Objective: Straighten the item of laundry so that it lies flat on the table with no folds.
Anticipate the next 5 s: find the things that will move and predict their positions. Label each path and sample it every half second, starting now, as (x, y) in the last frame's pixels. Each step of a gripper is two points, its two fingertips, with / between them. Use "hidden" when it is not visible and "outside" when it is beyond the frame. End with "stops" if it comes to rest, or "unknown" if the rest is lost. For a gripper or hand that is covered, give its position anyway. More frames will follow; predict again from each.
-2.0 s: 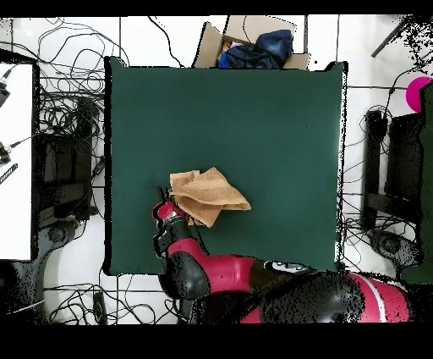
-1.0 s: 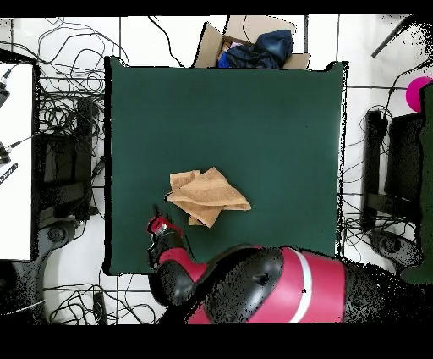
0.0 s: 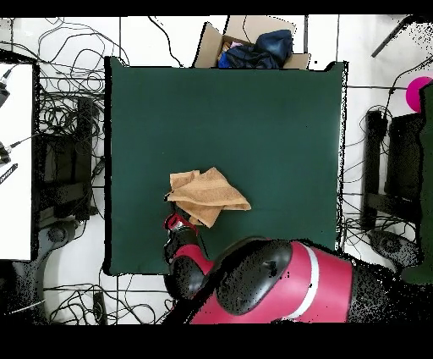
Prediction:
gripper: (174, 204)/(182, 209) (178, 202)/(185, 208) (173, 199)/(180, 204) (167, 198)/(175, 203) (163, 200)/(170, 205) (156, 199)/(163, 204) (154, 198)/(161, 203) (155, 196)/(162, 201) (153, 199)/(160, 204) (152, 203)/(161, 207) (157, 200)/(165, 204)

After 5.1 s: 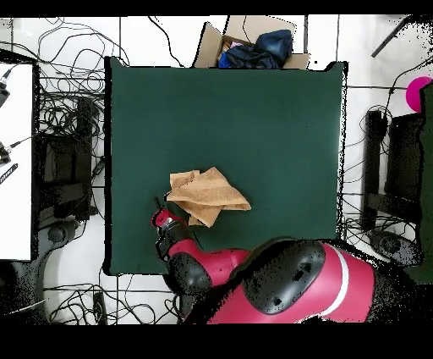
gripper: (157, 200)/(165, 204) (162, 194)/(170, 199) (174, 187)/(182, 191) (178, 184)/(186, 188) (177, 184)/(184, 188) (182, 195)/(190, 201) (196, 221)/(205, 230) (193, 201)/(202, 211) (166, 193)/(175, 203) (164, 191)/(172, 202) (168, 181)/(173, 193)

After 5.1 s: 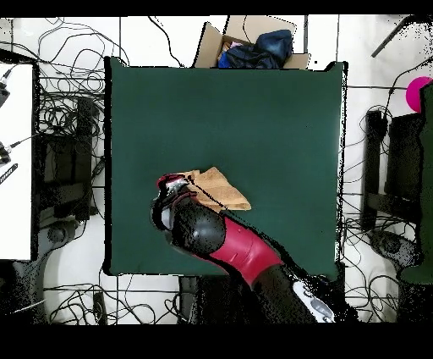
gripper: (170, 178)/(175, 191) (181, 163)/(184, 177) (174, 146)/(177, 161) (194, 134)/(195, 148) (202, 141)/(202, 155) (199, 147)/(200, 161) (198, 153)/(198, 167) (194, 163)/(195, 176) (192, 160)/(192, 173) (182, 153)/(181, 166) (166, 155)/(165, 168)

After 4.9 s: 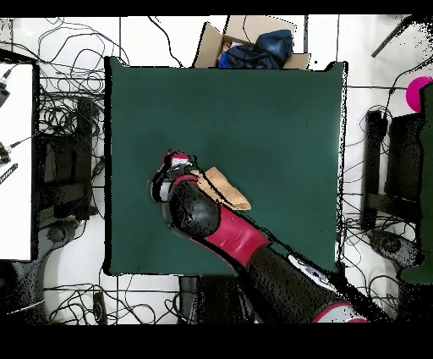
gripper: (170, 154)/(169, 167) (151, 160)/(151, 173) (147, 167)/(148, 179) (160, 167)/(160, 180) (166, 169)/(166, 182) (170, 173)/(169, 186) (176, 173)/(175, 186) (181, 174)/(180, 187) (185, 177)/(184, 190) (178, 179)/(178, 192) (178, 180)/(178, 193)

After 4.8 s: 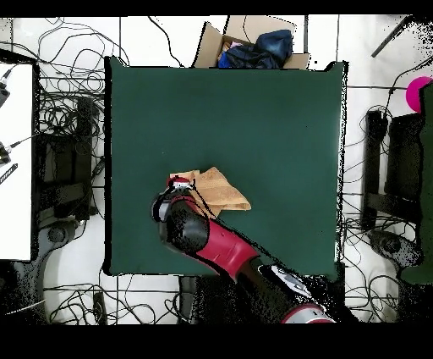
tan towel: (208, 194) (208, 194) (208, 194) (208, 194) (208, 194) (208, 194) (208, 194) (208, 194) (206, 192) (200, 190) (205, 199)
gripper: (178, 179)/(178, 192) (177, 183)/(177, 195) (175, 183)/(175, 195) (176, 181)/(176, 193) (175, 183)/(175, 195) (174, 184)/(174, 195) (174, 190)/(174, 190) (174, 190)/(174, 190) (178, 185)/(178, 185) (198, 183)/(198, 183) (199, 201)/(199, 201)

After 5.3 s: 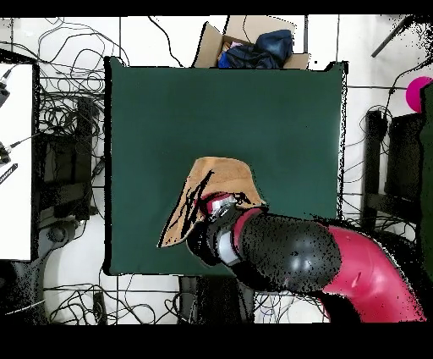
tan towel: (212, 197) (209, 209) (221, 187) (214, 188) (208, 156) (236, 154) (282, 179) (292, 218) (305, 222) (304, 249) (315, 249)
gripper: (205, 212)/(205, 212) (214, 211)/(214, 211) (221, 200)/(221, 200) (205, 167)/(205, 167) (205, 140)/(205, 140) (271, 152)/(271, 152) (309, 189)/(309, 189) (324, 218)/(324, 218) (332, 243)/(332, 243) (337, 262)/(337, 262) (344, 278)/(344, 278)

